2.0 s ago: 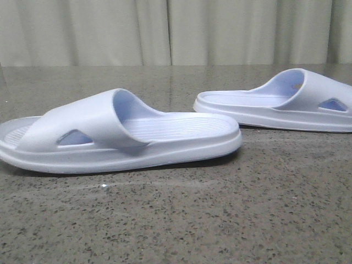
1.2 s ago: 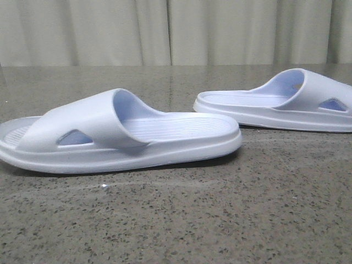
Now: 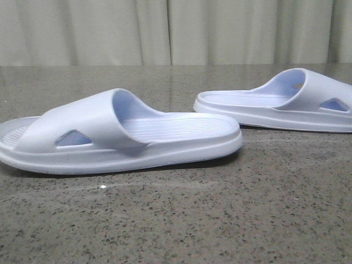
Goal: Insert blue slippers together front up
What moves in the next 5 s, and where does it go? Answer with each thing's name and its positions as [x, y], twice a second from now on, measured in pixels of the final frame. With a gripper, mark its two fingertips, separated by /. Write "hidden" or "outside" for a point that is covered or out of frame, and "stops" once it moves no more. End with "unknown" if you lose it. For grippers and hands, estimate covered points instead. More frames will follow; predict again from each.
pale blue slipper: [117, 135] [117, 135] [117, 135] [117, 135] [117, 135] [117, 135] [117, 135] [117, 135] [112, 124] [101, 96] [68, 79]
pale blue slipper: [286, 104] [286, 104] [286, 104] [286, 104] [286, 104] [283, 104] [281, 103] [281, 103] [281, 98] [281, 84] [273, 34]
robot's left gripper: outside outside outside outside outside outside outside [6, 139]/[24, 122] [42, 145]/[55, 130] [37, 88]/[39, 86] outside

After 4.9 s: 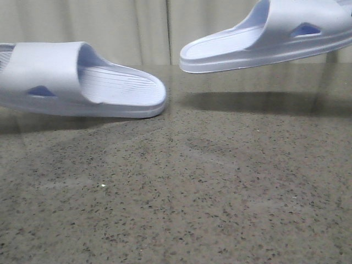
pale blue slipper: [67, 82] [74, 61] [87, 52] [106, 52] [108, 57] [108, 56] [104, 59] [115, 87] [120, 102] stops
pale blue slipper: [276, 36] [257, 28] [238, 30] [235, 29] [204, 43] [187, 46] [183, 56] [186, 73] [181, 72] stops
robot's left gripper: outside outside [0, 52]/[1, 49] [38, 37]/[38, 34] [63, 27]/[64, 23] [57, 31]/[58, 28] [46, 29]/[47, 26] [60, 87]/[61, 84] [43, 86]/[58, 70] outside outside
robot's right gripper: outside outside [324, 7]/[326, 11] [322, 6]/[324, 9] [289, 41]/[291, 44] [250, 47]/[253, 50] [286, 23]/[291, 39] [300, 16]/[305, 32] [313, 15]/[318, 30] [324, 1]/[324, 2] outside

